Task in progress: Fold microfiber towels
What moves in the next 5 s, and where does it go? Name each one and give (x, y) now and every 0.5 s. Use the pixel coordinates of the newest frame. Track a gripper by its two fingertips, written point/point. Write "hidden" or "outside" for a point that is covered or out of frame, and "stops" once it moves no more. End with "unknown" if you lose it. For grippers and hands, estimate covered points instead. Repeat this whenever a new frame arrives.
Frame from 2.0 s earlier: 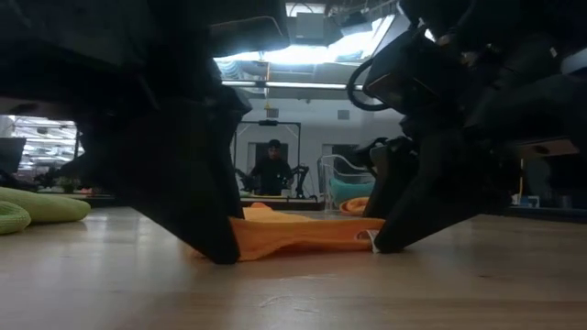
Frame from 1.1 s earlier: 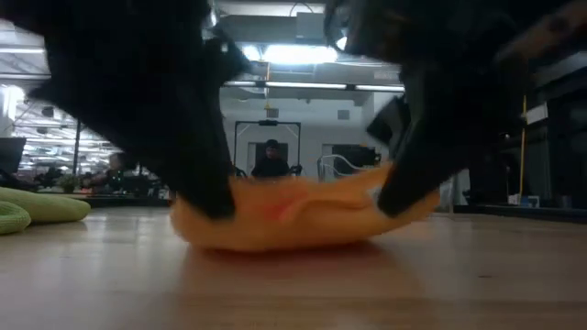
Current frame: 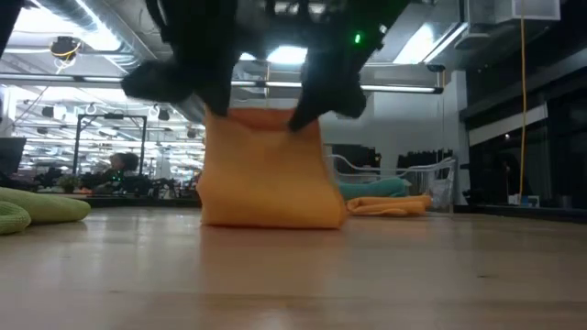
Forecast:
orange microfiber towel: (269, 176) (254, 193) (253, 203) (252, 211) (252, 211) (252, 211) (252, 211) (251, 211) (250, 210) (250, 210) (255, 212)
robot's left gripper: (220, 113)/(220, 113) (218, 159)/(218, 159) (222, 174)/(221, 177) (233, 147)/(226, 162) (170, 132)/(165, 146) (175, 160)/(179, 163) (205, 179)/(210, 179) (202, 183)/(206, 185) (199, 184)/(203, 186) (201, 182)/(205, 185) (199, 197)/(203, 200)
robot's right gripper: (294, 128)/(294, 128) (288, 165)/(288, 165) (295, 178)/(296, 173) (301, 180)/(305, 172) (337, 169)/(339, 168) (249, 149)/(257, 151) (211, 177)/(222, 176) (227, 194)/(238, 191) (214, 184)/(223, 185) (231, 207)/(241, 203) (214, 207)/(223, 207)

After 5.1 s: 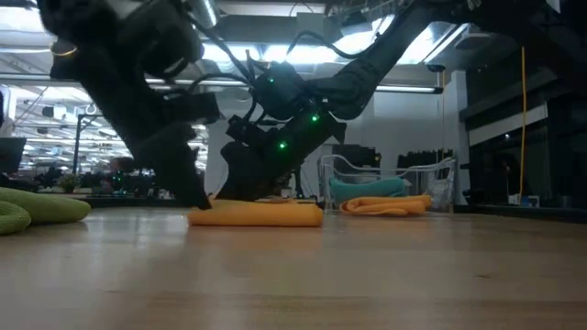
orange microfiber towel: (256, 213) (264, 213) (265, 213) (266, 213) (267, 214) (267, 214) (267, 214) (267, 214) (267, 214) (267, 218) (268, 222)
robot's left gripper: (205, 208)/(209, 211) (207, 223)/(212, 228) (223, 193)/(228, 193) (206, 156)/(205, 150) (196, 155)/(191, 147) (196, 154)/(191, 145) (198, 152)/(194, 143) (202, 151)/(198, 142) (201, 152)/(198, 143) (199, 153)/(195, 144) (196, 126)/(175, 112)
robot's right gripper: (213, 208)/(221, 208) (236, 206)/(246, 202) (249, 167)/(257, 163) (324, 148)/(329, 145) (405, 148)/(397, 150) (444, 129)/(430, 133) (366, 114)/(361, 122) (279, 158)/(288, 160) (235, 197)/(249, 198) (221, 194)/(237, 198) (321, 100)/(311, 110)

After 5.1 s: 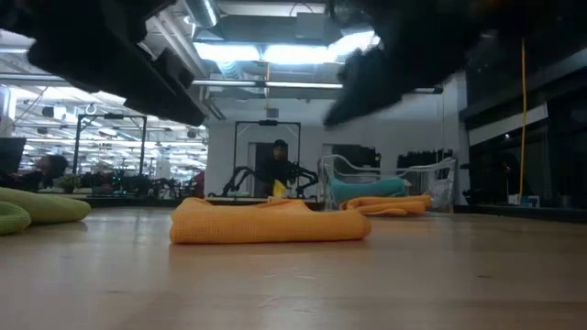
robot's left gripper: (201, 119)/(174, 104) (211, 153)/(179, 139) (218, 187)/(172, 189) (217, 233)/(170, 252) (199, 247)/(154, 267) (207, 214)/(171, 229) (187, 231)/(140, 243) (185, 245)/(140, 261) (183, 248)/(138, 264) (185, 247)/(140, 264) (199, 209)/(154, 214)
robot's right gripper: (336, 122)/(322, 131) (327, 162)/(315, 161) (361, 211)/(324, 195) (374, 265)/(340, 243) (375, 268)/(345, 249) (372, 267)/(345, 250) (372, 267)/(345, 250) (370, 266)/(344, 249) (343, 211)/(321, 203) (346, 267)/(325, 250) (348, 267)/(327, 252)

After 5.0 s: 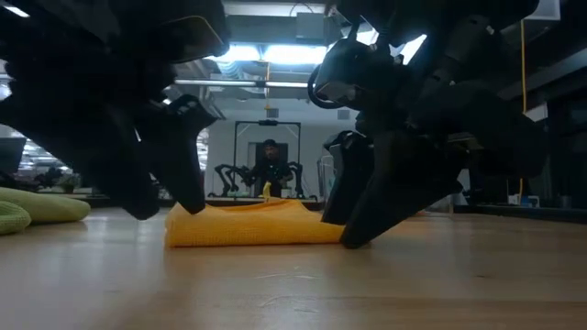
orange microfiber towel: (267, 225) (270, 225) (272, 225) (269, 226) (262, 214) (254, 194) (255, 152) (257, 177) (258, 203) (261, 213) (260, 212)
robot's left gripper: (199, 209)/(154, 214) (191, 243)/(144, 258) (186, 253)/(163, 267) (173, 260)/(172, 260) (149, 263)/(149, 263) (130, 176)/(130, 176) (104, 30)/(104, 30) (164, 93)/(164, 93) (174, 145)/(174, 145) (182, 184)/(182, 184) (187, 184)/(185, 181)
robot's right gripper: (348, 267)/(327, 252) (345, 266)/(325, 251) (342, 264)/(325, 252) (349, 268)/(332, 253) (337, 256)/(336, 256) (340, 186)/(339, 186) (365, 98)/(364, 99) (331, 129)/(330, 130) (306, 190)/(306, 190) (302, 193)/(302, 193) (300, 193)/(299, 191)

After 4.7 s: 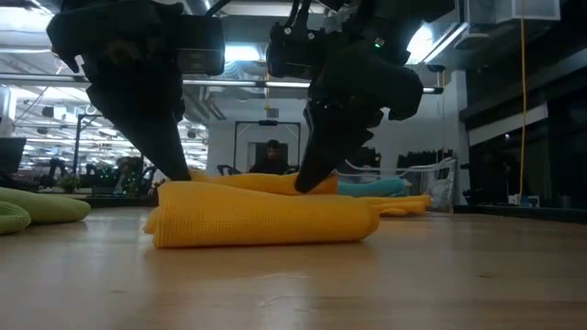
robot's left gripper: (185, 183)/(185, 183) (185, 184)/(183, 181) (178, 172)/(175, 168) (153, 130)/(149, 128) (149, 106)/(147, 108) (147, 103)/(144, 105) (149, 102)/(147, 103) (150, 102)/(148, 103) (158, 98)/(157, 98) (159, 102)/(158, 101) (166, 113)/(159, 102)
robot's right gripper: (300, 193)/(300, 192) (297, 193)/(296, 188) (287, 175)/(294, 166) (260, 163)/(276, 163) (220, 116)/(258, 123) (214, 174)/(260, 177) (208, 224)/(250, 225) (225, 98)/(239, 117) (261, 212)/(264, 185) (268, 234)/(269, 203) (307, 147)/(317, 133)

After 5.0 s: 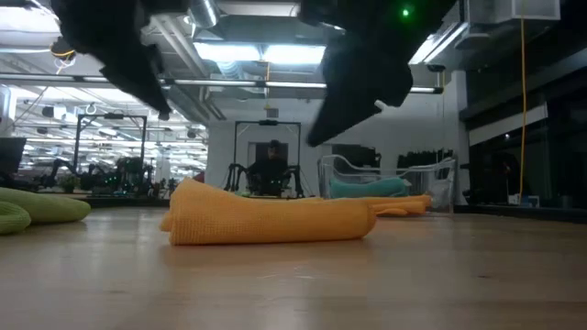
orange microfiber towel: (266, 216) (261, 214) (253, 211) (237, 209) (236, 209) (232, 209) (232, 210) (242, 209) (249, 210) (249, 210) (257, 210)
robot's left gripper: (166, 113)/(159, 102) (224, 201)/(215, 188) (189, 232)/(187, 236) (150, 185)/(148, 189) (157, 176)/(156, 178) (152, 179)/(150, 180) (177, 211)/(174, 215) (247, 200)/(247, 203) (216, 201)/(214, 204) (227, 210)/(225, 212) (224, 227)/(220, 229)
robot's right gripper: (307, 147)/(317, 133) (342, 155)/(351, 145) (347, 155)/(353, 147) (345, 154)/(347, 146) (308, 190)/(322, 177) (292, 209)/(299, 204) (319, 212)/(324, 209) (330, 217)/(337, 210) (329, 214)/(319, 186) (318, 232)/(301, 195) (313, 235)/(287, 196)

